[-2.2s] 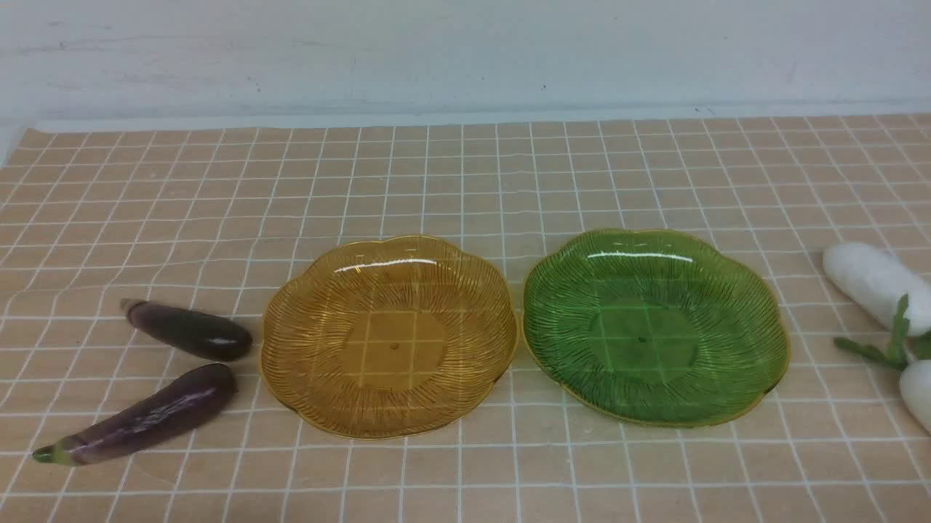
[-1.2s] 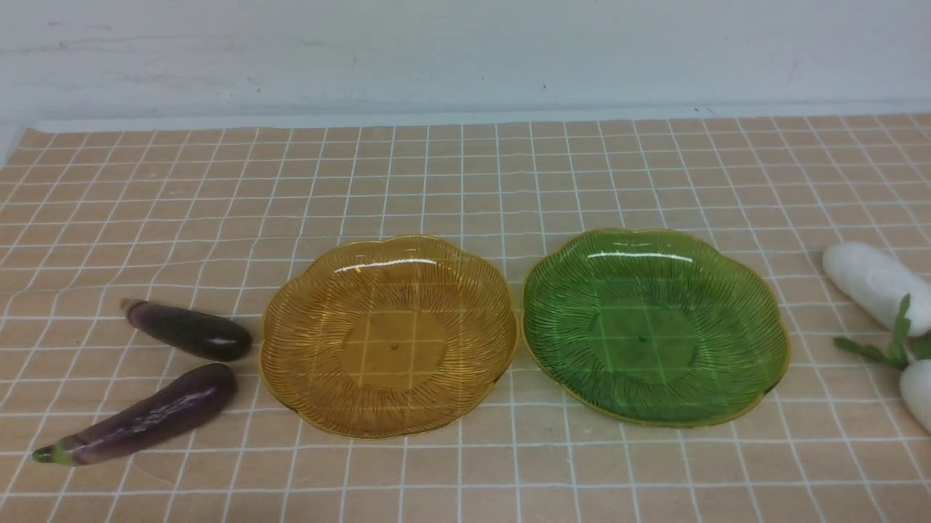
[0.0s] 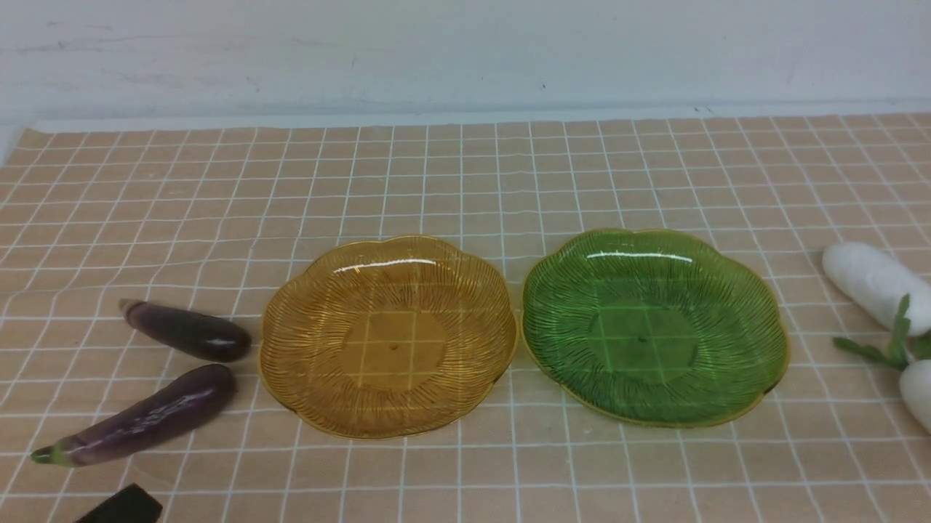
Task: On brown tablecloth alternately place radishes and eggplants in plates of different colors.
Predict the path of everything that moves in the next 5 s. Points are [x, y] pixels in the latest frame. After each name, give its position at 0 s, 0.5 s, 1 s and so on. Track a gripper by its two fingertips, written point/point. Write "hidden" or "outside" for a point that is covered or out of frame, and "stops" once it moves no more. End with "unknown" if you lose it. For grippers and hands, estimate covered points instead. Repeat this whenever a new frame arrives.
long white radish: [921, 395] [921, 395] [921, 395] [922, 392] [779, 366] [636, 340] [637, 358] stops
white radish with broad leaves: [882, 289] [882, 289] [882, 289] [882, 289] [882, 289] [882, 289] [882, 289] [882, 289] [874, 277] [788, 278] [678, 309]
robot's left gripper: [158, 502]/[158, 502] outside outside outside outside outside outside outside outside outside [76, 483]/[150, 478]
robot's right gripper: outside outside outside outside [739, 290]/[800, 289] [619, 325]/[676, 310] [807, 252]/[829, 248] [889, 263]/[919, 260] [855, 324]/[920, 313] [761, 292]/[809, 302] [671, 347]/[736, 326]

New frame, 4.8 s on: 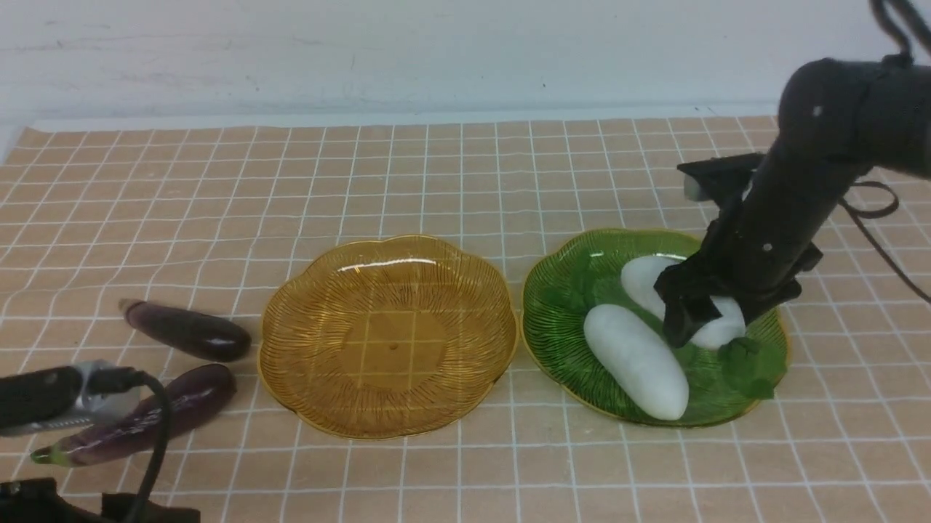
white radish with broad leaves: [687, 305] [665, 315] stops
long purple eggplant with green stem: [145, 418] [145, 418] [211, 396] [292, 369] [374, 341] [402, 338] [400, 341] [404, 340] stops
short dark eggplant: [189, 331] [189, 331] [189, 331] [189, 331] [189, 331] [189, 331] [189, 331] [186, 335] [181, 296] [294, 323] [354, 353]
robot's left gripper: outside [65, 422]/[152, 430] [129, 401]/[196, 422] [152, 424]/[169, 429] [380, 292]/[408, 294] [299, 279]/[357, 276] [140, 308]/[149, 303] [149, 351]/[208, 313] [174, 300]/[206, 289] [315, 339]/[356, 342] [317, 340]/[360, 344]
robot's right gripper: [673, 338]/[720, 328] [670, 331]/[745, 312] [656, 223]/[729, 213] [677, 215]/[748, 201] [678, 215]/[749, 201] [678, 215]/[749, 201] [679, 215]/[750, 201] [679, 215]/[750, 201] [679, 216]/[750, 201] [825, 149]/[854, 142] outside

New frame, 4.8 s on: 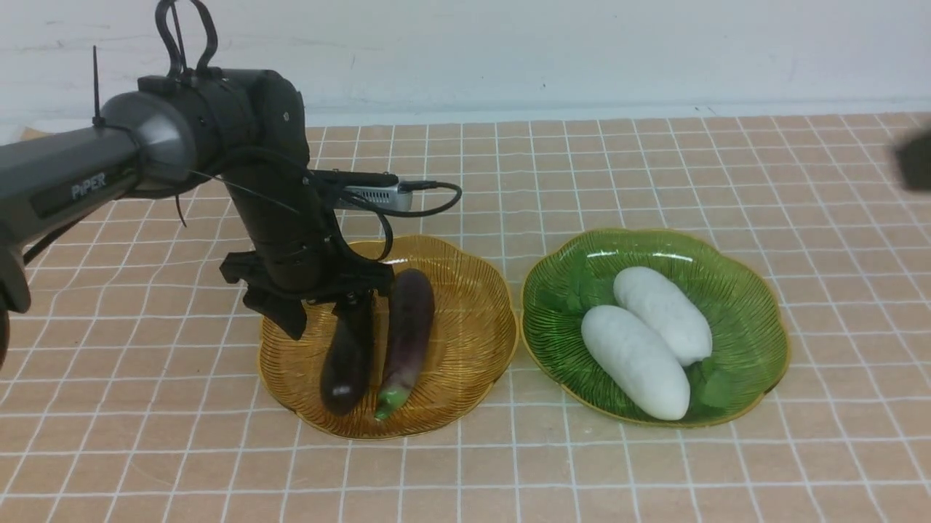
robot's left gripper: [312, 339]/[366, 344] [322, 346]/[350, 348] [316, 313]/[326, 315] [297, 263]/[297, 263] [285, 203]/[286, 203] [189, 162]/[190, 162] [158, 362]/[159, 362] [165, 371]/[167, 372] [41, 487]/[42, 487] outside outside

